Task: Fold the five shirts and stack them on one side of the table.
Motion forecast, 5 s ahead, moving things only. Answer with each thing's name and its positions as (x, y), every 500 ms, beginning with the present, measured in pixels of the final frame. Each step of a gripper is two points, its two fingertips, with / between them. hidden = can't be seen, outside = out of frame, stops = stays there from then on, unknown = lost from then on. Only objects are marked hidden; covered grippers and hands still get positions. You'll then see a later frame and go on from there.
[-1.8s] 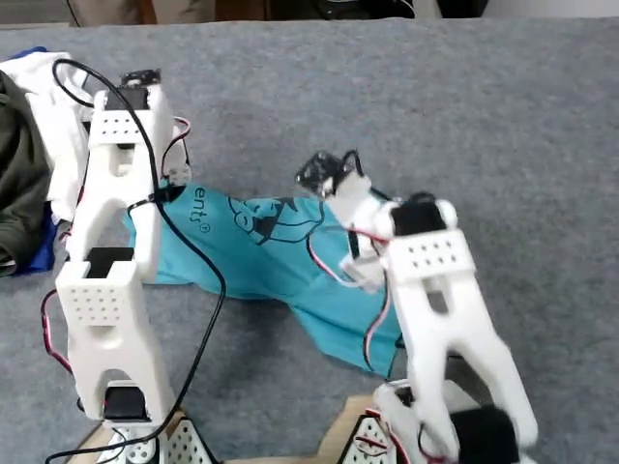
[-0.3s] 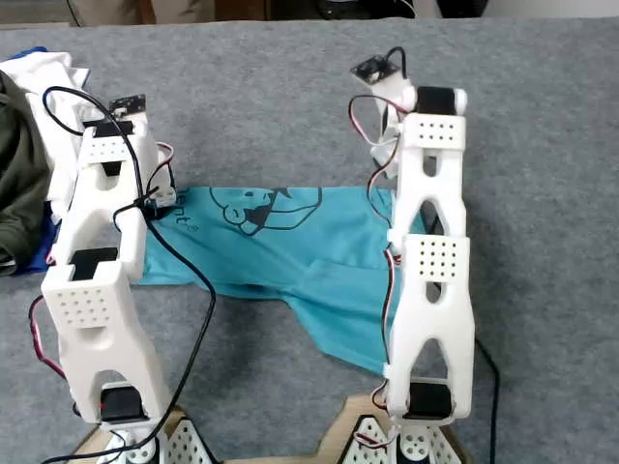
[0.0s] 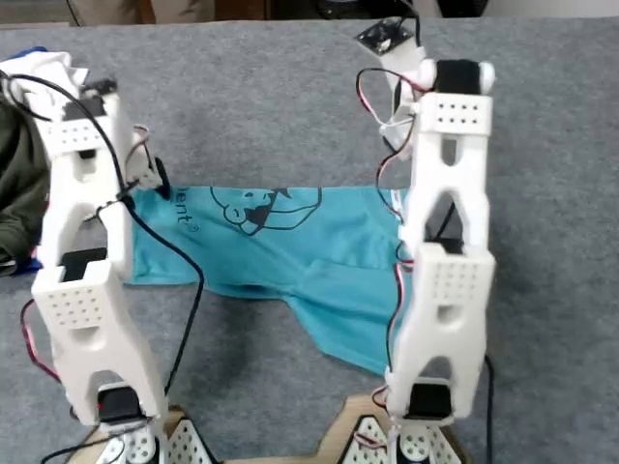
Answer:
left gripper: (167, 198)/(135, 200) (140, 218)/(127, 217) (150, 247)/(138, 246) stops
right gripper: (404, 172)/(422, 169) (365, 224)/(383, 218) (348, 281)/(368, 276) (352, 284)/(370, 278) (356, 286)/(372, 280) (358, 289)/(373, 283) (359, 293)/(373, 288) (360, 296)/(372, 291) (352, 326)/(367, 321) (344, 317)/(361, 312) (340, 272)/(357, 268)

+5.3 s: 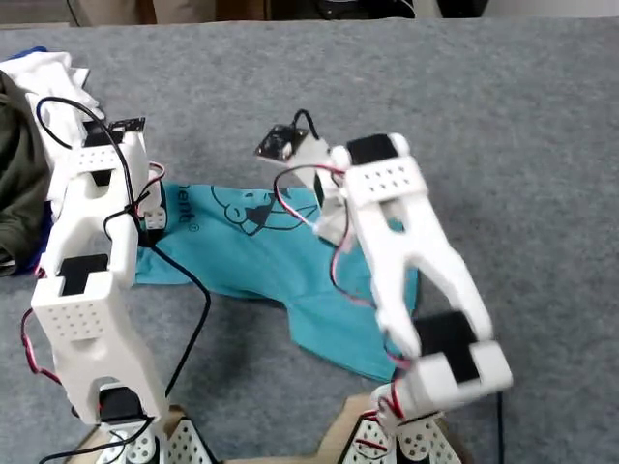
left gripper: (149, 246)/(137, 245) (144, 254)/(134, 252) (145, 288)/(133, 283) (133, 270)/(121, 266) (147, 227)/(135, 226) (154, 215)/(142, 214) (151, 211)/(139, 209) (147, 241)/(130, 241) (136, 265)/(115, 267) (120, 279)/(97, 283) (120, 286)/(98, 291)
right gripper: (338, 246)/(355, 241) (339, 211)/(355, 208) (341, 199)/(356, 196) (349, 183)/(366, 180) (374, 188)/(389, 185) (381, 199)/(395, 196) (370, 210)/(386, 207) (356, 278)/(374, 273) (347, 328)/(368, 322) (342, 355)/(365, 350) (340, 361)/(365, 356)

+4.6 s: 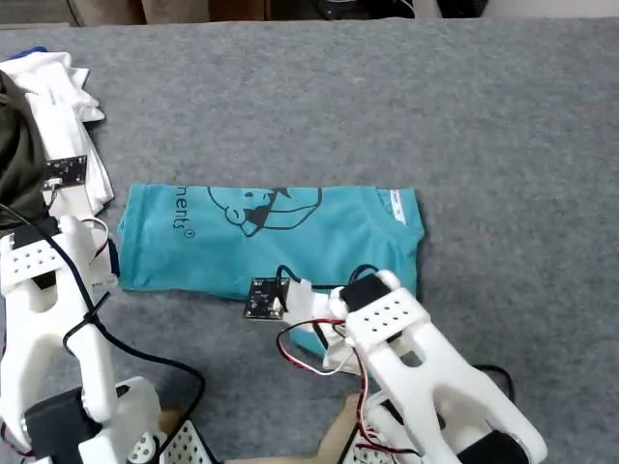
teal printed T-shirt: (289, 260) (289, 260) (289, 260) (289, 260) (289, 260) (287, 257) (281, 249) (276, 245) stops
right gripper: (340, 361)/(365, 356) (340, 361)/(365, 356) (330, 368)/(354, 367) (333, 363)/(353, 362) (341, 356)/(353, 354) (346, 343)/(354, 341) (350, 307)/(359, 305) (345, 272)/(354, 270) (336, 261)/(348, 258) (325, 266)/(340, 262) (313, 272)/(333, 266)

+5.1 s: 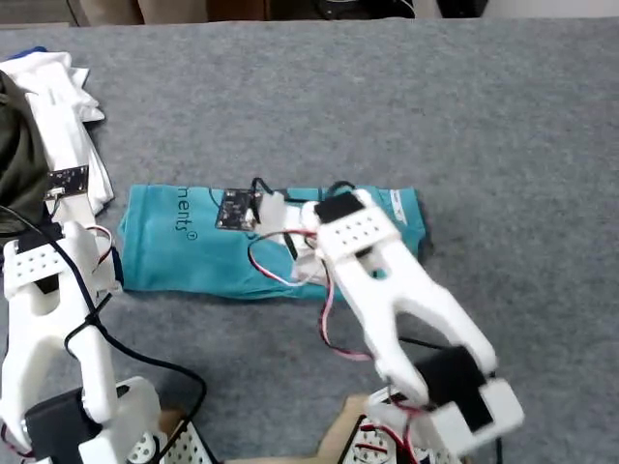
teal printed T-shirt: (274, 243) (274, 243) (274, 243) (274, 243) (274, 243) (274, 243) (275, 243) (277, 243) (291, 243) (317, 243) (332, 244)
left gripper: (122, 289)/(101, 293) (126, 272)/(98, 275) (129, 255)/(95, 258) (134, 242)/(95, 244) (142, 243)/(107, 243) (146, 243)/(119, 242) (143, 243)/(133, 241) (154, 239)/(146, 237) (219, 219)/(211, 217) (298, 208)/(291, 206) (357, 222)/(348, 218)
right gripper: (310, 273)/(332, 267) (332, 259)/(352, 253) (353, 246)/(372, 240) (370, 235)/(389, 229) (372, 233)/(391, 226) (372, 232)/(392, 225) (373, 232)/(393, 225) (387, 230)/(406, 223) (434, 222)/(452, 218) (496, 237)/(513, 234) (527, 249)/(544, 248)

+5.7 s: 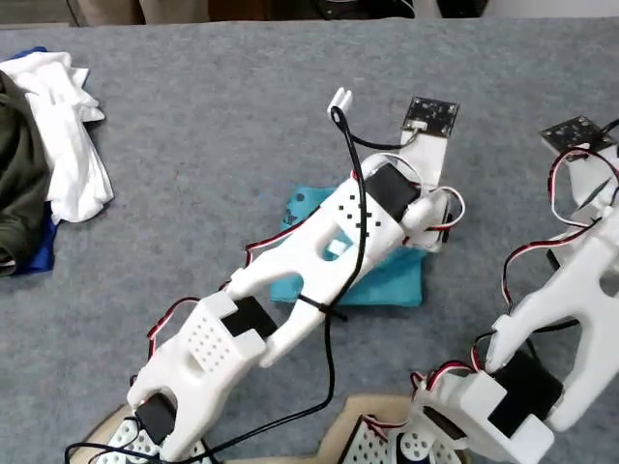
left gripper: (432, 249)/(418, 242) (334, 216)/(310, 215) (235, 183)/(202, 188) (203, 219)/(173, 219) (200, 229)/(172, 227) (200, 229)/(172, 227) (200, 229)/(172, 227) (200, 229)/(172, 227) (200, 229)/(172, 227) (222, 264)/(192, 255) (247, 273)/(220, 263)
right gripper: (558, 265)/(574, 267) (464, 245)/(481, 244) (370, 225)/(388, 220) (344, 234)/(362, 229) (348, 239)/(363, 235) (372, 279)/(387, 275) (411, 299)/(427, 297) (350, 225)/(366, 221) (308, 204)/(324, 199) (306, 196)/(320, 192) (308, 194)/(321, 190)

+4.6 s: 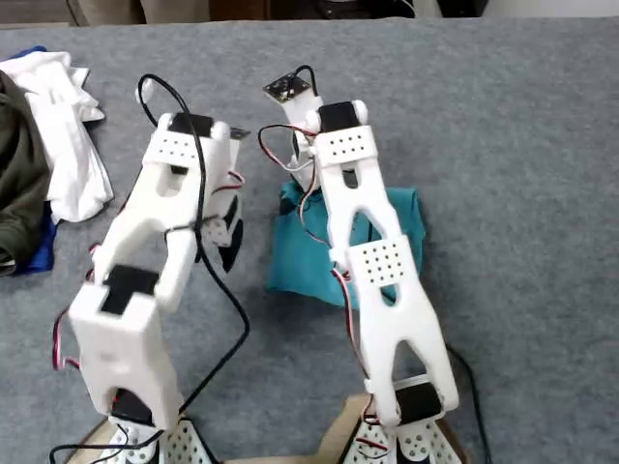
left gripper: (227, 273)/(197, 262) (251, 273)/(226, 264) (256, 275)/(238, 268) (256, 274)/(243, 267) (280, 280)/(264, 273) (254, 286)/(233, 282) (225, 257)/(200, 259) (251, 236)/(233, 235) (277, 215)/(265, 212) (300, 208)/(288, 205) (304, 209)/(291, 206)
right gripper: (307, 194)/(320, 190) (308, 194)/(321, 190) (310, 194)/(323, 190) (311, 194)/(324, 190) (311, 194)/(324, 190) (311, 194)/(324, 190) (323, 206)/(336, 203) (351, 238)/(365, 235) (379, 270)/(394, 268) (397, 301)/(411, 299) (410, 293)/(425, 292)

